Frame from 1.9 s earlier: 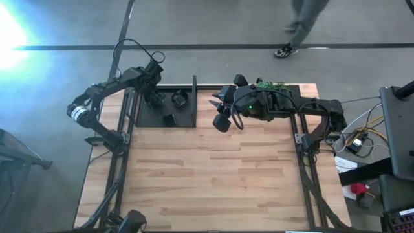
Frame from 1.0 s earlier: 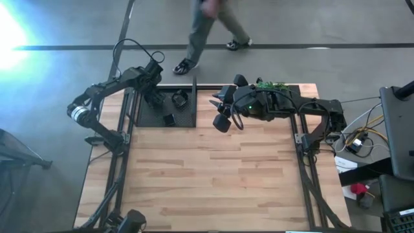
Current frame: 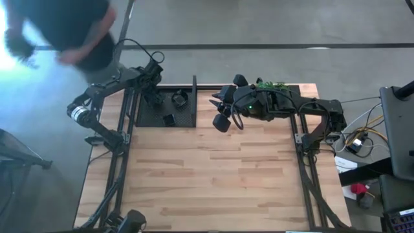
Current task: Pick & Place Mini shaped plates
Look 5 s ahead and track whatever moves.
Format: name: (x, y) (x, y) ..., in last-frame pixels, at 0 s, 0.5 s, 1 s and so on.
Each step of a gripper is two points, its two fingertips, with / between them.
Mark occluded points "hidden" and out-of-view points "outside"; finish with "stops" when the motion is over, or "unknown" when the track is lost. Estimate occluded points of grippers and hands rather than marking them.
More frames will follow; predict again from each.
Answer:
robot's left gripper: (152, 92)/(152, 92) (152, 92)/(152, 92) (150, 92)/(151, 93) (146, 89)/(148, 91) (149, 80)/(151, 82) (162, 94)/(164, 96) (169, 108)/(171, 110) stops
robot's right gripper: (211, 100)/(212, 96) (211, 100)/(212, 96) (210, 100)/(212, 96) (211, 100)/(212, 96) (215, 93)/(217, 90) (224, 91)/(226, 89) (229, 99)/(230, 98) (230, 98)/(232, 97) (233, 101)/(236, 100) (234, 104)/(236, 103) (234, 97)/(234, 97)

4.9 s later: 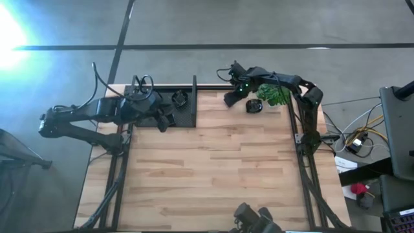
black square mini plate: hidden hidden (212, 107) (202, 107) (193, 107) (185, 107) (185, 107) (185, 108) (183, 111) (169, 118) (167, 118)
robot's left gripper: (171, 105)/(172, 107) (171, 107)/(173, 109) (180, 110)/(181, 113) (190, 111)/(190, 114) (182, 103)/(183, 106) (183, 103)/(184, 106) (183, 104)/(183, 105) (183, 106)/(183, 106) (181, 108)/(181, 108) (163, 113)/(163, 113) (159, 113)/(159, 113)
robot's right gripper: (234, 100)/(234, 100) (234, 90)/(234, 90) (220, 106)/(220, 106) (200, 108)/(200, 108) (196, 108)/(196, 108) (195, 106)/(195, 106) (194, 107)/(194, 107) (194, 108)/(194, 108) (193, 110)/(196, 106) (202, 106)/(205, 100) (204, 118)/(205, 112)

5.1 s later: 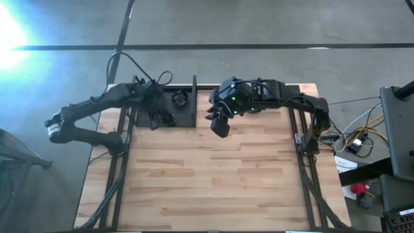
robot's left gripper: (159, 114)/(159, 114) (163, 117)/(163, 117) (167, 118)/(167, 118) (166, 116)/(166, 117) (165, 109)/(166, 111) (166, 102)/(167, 104) (164, 107)/(165, 110) (167, 107)/(168, 110) stops
robot's right gripper: (206, 118)/(208, 113) (212, 116)/(214, 111) (213, 115)/(214, 111) (213, 115)/(214, 111) (214, 112)/(215, 108) (230, 101)/(233, 98) (246, 111)/(248, 109) (248, 112)/(250, 110) (250, 115)/(252, 114) (249, 116)/(252, 113) (252, 112)/(252, 111)

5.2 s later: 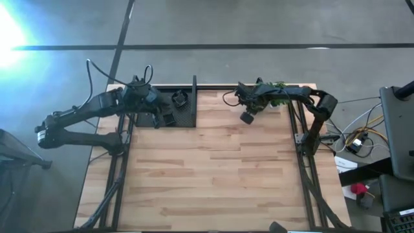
black octagonal mini plate: (255, 106) hidden (208, 114) (207, 116) (206, 116) (206, 117) (204, 116) (200, 113) (193, 110) (172, 107) (168, 104)
robot's left gripper: (169, 105)/(170, 108) (169, 105)/(170, 108) (177, 110)/(177, 113) (191, 115)/(191, 118) (201, 118)/(201, 121) (200, 121)/(199, 124) (200, 121)/(200, 123) (199, 122)/(199, 122) (189, 117)/(189, 117) (168, 111)/(168, 111) (165, 108)/(165, 108)
robot's right gripper: (251, 110)/(251, 110) (237, 110)/(237, 110) (217, 118)/(217, 118) (212, 124)/(212, 124) (212, 125)/(212, 125) (212, 125)/(212, 125) (210, 124)/(210, 124) (210, 124)/(209, 122) (212, 120)/(210, 115) (223, 111)/(222, 106) (231, 109)/(231, 103)

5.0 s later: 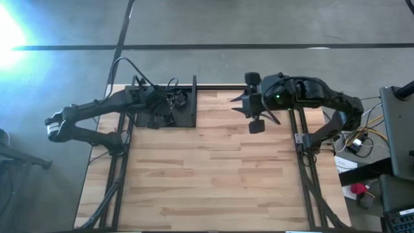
black octagonal mini plate: (168, 104) (171, 102) (176, 101) (179, 100) stops
robot's left gripper: (165, 108)/(165, 108) (166, 108)/(166, 108) (173, 104)/(173, 104) (177, 101)/(177, 101) (178, 104)/(178, 104) (178, 102)/(178, 104) (178, 96)/(177, 98) (177, 98)/(177, 100) (176, 96)/(176, 98) (175, 89)/(175, 91) (162, 87)/(162, 87)
robot's right gripper: (232, 109)/(231, 103) (233, 106)/(233, 100) (233, 100)/(233, 94) (233, 97)/(234, 91) (234, 94)/(235, 88) (234, 94)/(235, 88) (234, 94)/(235, 88) (234, 94)/(235, 88) (234, 94)/(235, 88) (239, 94)/(239, 89) (256, 97)/(256, 97)

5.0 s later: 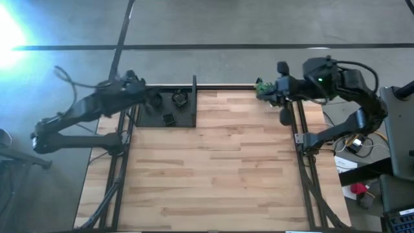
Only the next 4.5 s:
robot's left gripper: (162, 87)/(162, 87) (146, 94)/(146, 94) (137, 102)/(137, 102) (126, 104)/(126, 104) (128, 102)/(128, 102) (141, 104)/(141, 104) (156, 113)/(156, 113) (162, 118)/(162, 118) stops
robot's right gripper: (256, 97)/(256, 97) (269, 105)/(269, 105) (273, 112)/(273, 112) (276, 115)/(276, 115) (282, 114)/(282, 114) (295, 113)/(295, 113) (279, 117)/(279, 117) (266, 125)/(266, 125) stops

